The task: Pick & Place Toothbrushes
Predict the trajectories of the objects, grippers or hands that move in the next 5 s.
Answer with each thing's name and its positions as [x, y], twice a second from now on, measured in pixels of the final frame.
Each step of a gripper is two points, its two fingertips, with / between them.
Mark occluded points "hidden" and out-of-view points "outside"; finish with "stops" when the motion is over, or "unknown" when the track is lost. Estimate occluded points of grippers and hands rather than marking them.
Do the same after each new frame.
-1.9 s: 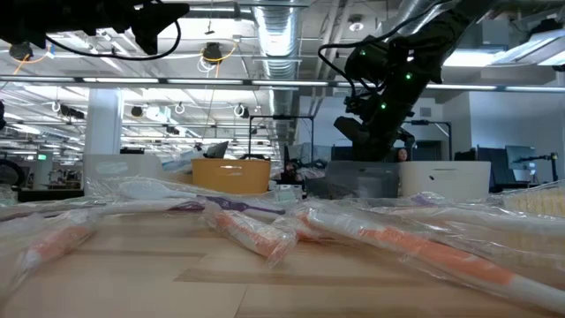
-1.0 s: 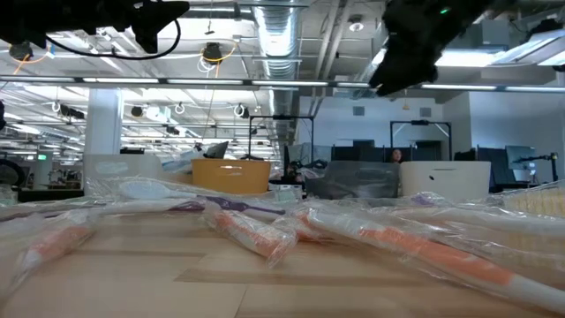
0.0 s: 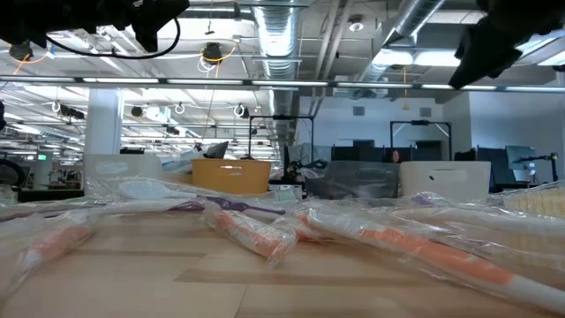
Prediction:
robot's left gripper: [188, 2]/outside [188, 1]/outside [188, 1]/outside [188, 1]/outside [188, 1]/outside [196, 17]/[188, 2] [196, 8]/outside [193, 29]/[182, 16] [190, 11]/outside [195, 34]/[176, 21] [130, 97]/[112, 79]
robot's right gripper: [465, 69]/[454, 86] [426, 98]/[421, 114] [416, 84]/[412, 104] [400, 92]/[399, 109] [401, 86]/[401, 110] [391, 75]/[383, 88] [412, 39]/[399, 54] [410, 55]/[407, 59] [397, 47]/[397, 44] [412, 18]/[404, 13] [422, 22]/[410, 20]

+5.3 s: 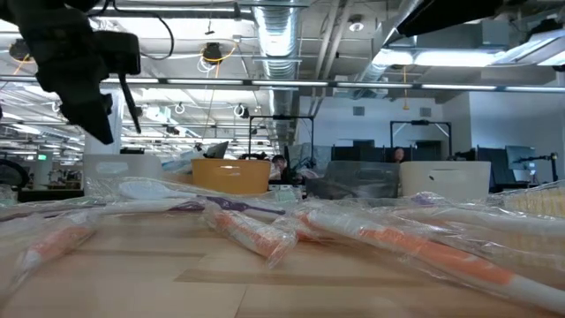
green wrapped toothbrush: [78, 201] [78, 201] [78, 201] [78, 201] [78, 201] [78, 201] [78, 201] [76, 200] [93, 167] [130, 110] [179, 63]
robot's left gripper: [110, 142]/[106, 131] [112, 170]/[119, 164] [97, 189]/[103, 187] [83, 191]/[88, 188] [85, 191]/[90, 189] [82, 195]/[87, 193] [75, 213]/[80, 214] [79, 214]/[80, 214] [106, 174]/[107, 173] [152, 104]/[152, 103] [199, 51]/[198, 50]
robot's right gripper: [404, 31]/[399, 30] [407, 39]/[396, 46] [402, 77]/[389, 76] [394, 105]/[381, 98] [394, 102]/[381, 97] [393, 101]/[380, 96] [389, 95]/[377, 92] [378, 80]/[376, 91] [369, 65]/[365, 77] [365, 60]/[362, 73] [331, 12]/[335, 39]

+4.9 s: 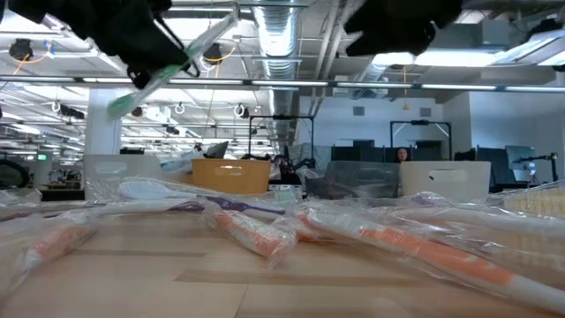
green wrapped toothbrush: [173, 67] [204, 44] [218, 31] [244, 33] [259, 34] [262, 26] [272, 26] [282, 25] [403, 39] [466, 57] [442, 81]
robot's left gripper: [187, 65]/[187, 64] [224, 20]/[223, 19] [235, 6]/[234, 5] [255, 11]/[254, 10] [269, 14]/[268, 12] [276, 5]/[275, 4] [273, 2]/[272, 0] [275, 5]/outside [265, 50]/[260, 31] [235, 78]/[234, 63] [218, 106]/[218, 93]
robot's right gripper: [344, 29]/[345, 51] outside outside outside outside outside outside outside outside [449, 54]/[450, 55] [414, 77]/[415, 77]

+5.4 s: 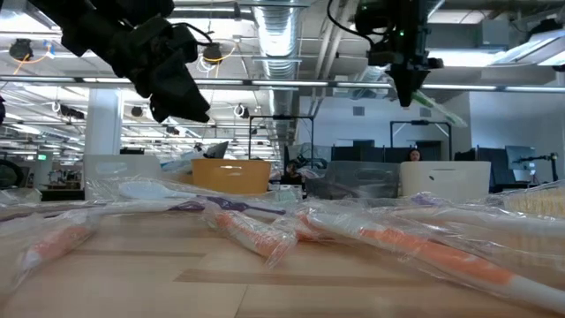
green wrapped toothbrush: [424, 100] [426, 117] [434, 140] [429, 169] hidden hidden hidden hidden hidden hidden hidden
robot's left gripper: [207, 119]/[206, 110] [194, 137]/[193, 129] [196, 119]/[195, 108] [196, 104]/[194, 93] [196, 104]/[194, 93] [195, 105]/[194, 94] [194, 103]/[190, 93] [197, 60]/[186, 49] [187, 75]/[173, 64] [185, 66]/[169, 57] [180, 55]/[160, 47]
robot's right gripper: [402, 105]/[403, 105] [403, 117]/[403, 117] [410, 140]/[411, 141] [414, 175]/[415, 174] [412, 178]/[416, 177] [418, 138]/[424, 138] [447, 70]/[449, 75] [425, 49]/[423, 56] [432, 98]/[426, 100] [460, 88]/[456, 91] [460, 73]/[453, 92]

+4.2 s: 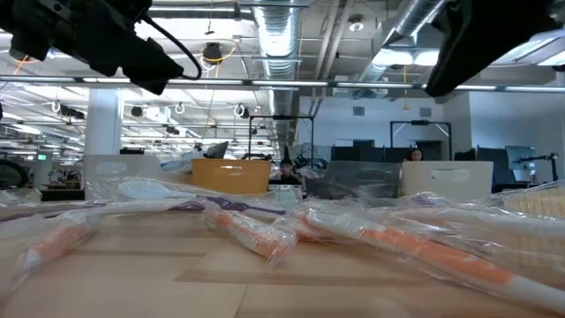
orange wrapped toothbrush with yellow bristles: [459, 217] [459, 217] [459, 217] [459, 217] [458, 218] [459, 219] [460, 219] [461, 219] [474, 220] [491, 186] [492, 104]
orange and white wrapped toothbrush: [433, 252] [433, 252] [433, 252] [433, 252] [431, 252] [431, 252] [432, 253] [433, 253] [444, 254] [463, 251] [478, 243]
orange and white wrapped toothbrush: [331, 228] [331, 228] [331, 228] [331, 228] [331, 228] [332, 229] [333, 230] [334, 230] [346, 232] [374, 235] [400, 239]
robot's left gripper: [182, 73]/[166, 62] [187, 61]/[171, 55] [179, 55]/[159, 46] [181, 65]/[163, 54] [182, 87]/[165, 75] stops
robot's right gripper: [437, 93]/[432, 94] [477, 88]/[472, 95] [442, 74]/[438, 98] [398, 133]/[391, 153] [371, 205]/[385, 199] [384, 214]/[400, 211] [397, 248]/[413, 247] [396, 250]/[415, 249] [415, 253]/[425, 251] [420, 249]/[421, 248] [400, 194]/[401, 193]

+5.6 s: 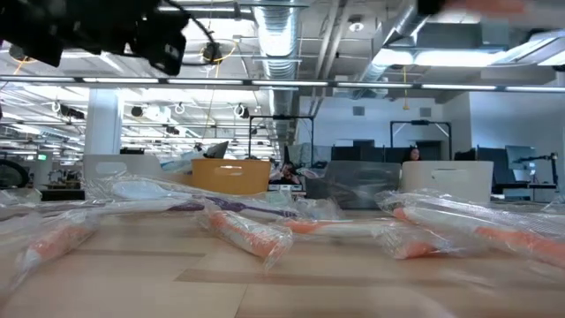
orange wrapped toothbrush with yellow bristles: [494, 5] [486, 2] [423, 2] [383, 3] [358, 5] [339, 5] [304, 5] [268, 9] [232, 28] [196, 47] [190, 55]
robot's left gripper: [185, 21]/[161, 3] outside outside outside outside outside outside outside outside [192, 10]/[192, 9] [208, 56]/[209, 55]
robot's right gripper: [420, 13]/[421, 16] outside outside outside outside outside outside/[317, 23] outside/[460, 15] outside outside outside

